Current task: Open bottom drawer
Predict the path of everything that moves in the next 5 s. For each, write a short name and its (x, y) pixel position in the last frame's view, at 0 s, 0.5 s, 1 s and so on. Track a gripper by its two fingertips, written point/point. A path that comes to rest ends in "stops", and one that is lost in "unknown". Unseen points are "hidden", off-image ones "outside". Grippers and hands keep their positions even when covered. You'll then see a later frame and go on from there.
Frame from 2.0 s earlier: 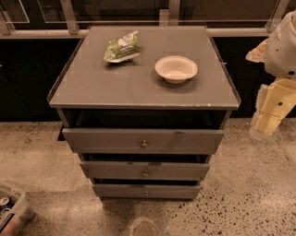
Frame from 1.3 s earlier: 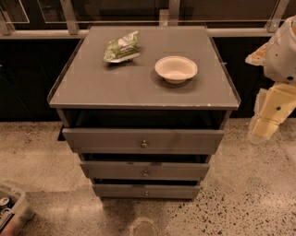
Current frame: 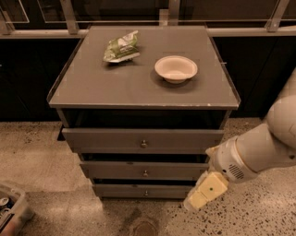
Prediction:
robot gripper with yellow fingers: (189, 208)/(206, 152) (187, 213)/(205, 158) (179, 229)/(200, 176) (171, 230)/(199, 188) (167, 227)/(198, 192) (163, 220)/(197, 190) (160, 214)/(195, 189) (160, 208)/(185, 193) (165, 201)/(181, 195) (171, 199)/(173, 197) (171, 198)/(174, 196)

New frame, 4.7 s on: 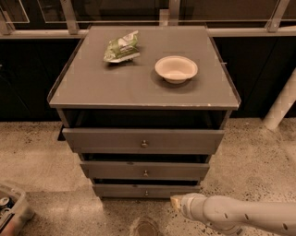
robot gripper with yellow fingers: (171, 199)/(173, 197) (171, 198)/(174, 196) (169, 199)/(172, 196) (166, 200)/(169, 197) (163, 201)/(166, 198) (162, 198)/(166, 195) (161, 194)/(165, 191) (160, 189)/(163, 186) (162, 184)/(165, 181) stops

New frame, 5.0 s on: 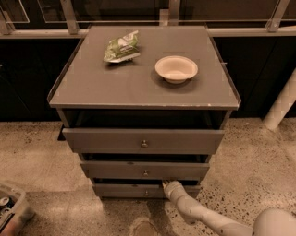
gray drawer with metal knob: (146, 187) (146, 188) (146, 189) (146, 192) (146, 196) (146, 197) (146, 197) (146, 197) (145, 199) (145, 201) (145, 202)
robot gripper with yellow fingers: (162, 182)/(166, 179) (162, 182)/(166, 180) (163, 184)/(166, 181) (165, 188)/(168, 186) (168, 196)/(172, 194) (167, 196)/(171, 193) (166, 196)/(170, 193) (166, 197)/(169, 194) (168, 200)/(171, 197) (170, 204)/(173, 201) (171, 203)/(174, 201)

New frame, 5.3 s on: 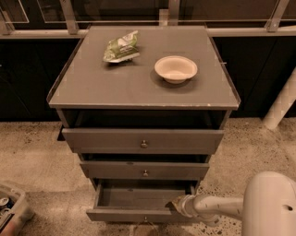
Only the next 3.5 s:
gray drawer with metal knob: (145, 202) (145, 204) (145, 205) (145, 207) stops
robot gripper with yellow fingers: (172, 202)/(175, 199) (170, 204)/(173, 202) (170, 206)/(173, 203) (173, 210)/(176, 208) (174, 212)/(177, 210) (178, 212)/(181, 209) (179, 212)/(181, 209) (175, 217)/(184, 205)

